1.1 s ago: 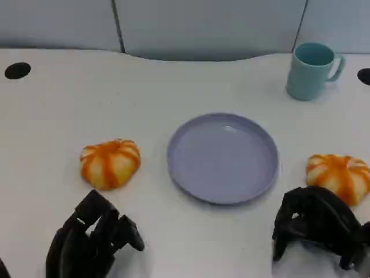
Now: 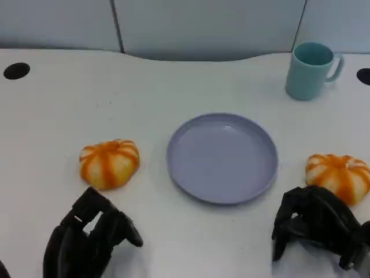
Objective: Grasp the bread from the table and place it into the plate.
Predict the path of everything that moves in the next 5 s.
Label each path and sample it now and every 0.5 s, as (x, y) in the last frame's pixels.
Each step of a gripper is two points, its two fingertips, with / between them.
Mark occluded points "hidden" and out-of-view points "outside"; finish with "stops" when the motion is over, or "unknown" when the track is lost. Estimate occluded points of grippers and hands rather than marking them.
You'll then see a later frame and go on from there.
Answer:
orange striped bread bun: (110, 164) (110, 164) (110, 164) (110, 164) (110, 164) (110, 164) (111, 163) (115, 159) (117, 160) (121, 141) (164, 115)
left gripper: (140, 244)/(116, 223) (143, 224)/(135, 172) (125, 210)/(132, 140) (119, 201)/(128, 138) (116, 193)/(125, 142) (113, 185)/(121, 146) (111, 184)/(121, 147) (110, 180)/(124, 143) (111, 182)/(121, 146) (115, 166)/(124, 128) (154, 141)/(167, 100)
right gripper: (276, 259)/(276, 235) (274, 258)/(274, 234) (273, 258)/(273, 234) (272, 259)/(272, 235) (271, 260)/(271, 235) (269, 261)/(269, 236) (269, 265)/(269, 240) (269, 269)/(269, 244) stops

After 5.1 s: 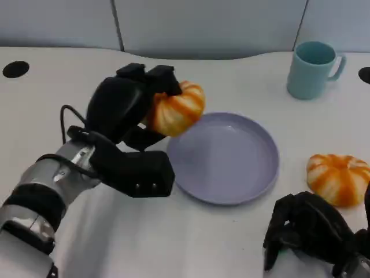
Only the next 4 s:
orange striped bread bun: (175, 109) (190, 128) (205, 148) (212, 160) (214, 167) (214, 172) stops
left gripper: (164, 135)/(178, 94) (177, 152)/(198, 113) (191, 169)/(217, 132) (191, 176)/(216, 135) (183, 176)/(200, 126) (174, 182)/(179, 128) (162, 212)/(138, 174) (142, 246)/(114, 222) (141, 245)/(115, 222)
right gripper: (267, 269)/(267, 244) (265, 271)/(265, 246) (264, 274)/(264, 248) (263, 274)/(263, 248) (263, 273)/(263, 247) (264, 271)/(264, 246) (266, 270)/(266, 245) (271, 267)/(271, 242) (276, 259)/(277, 235)

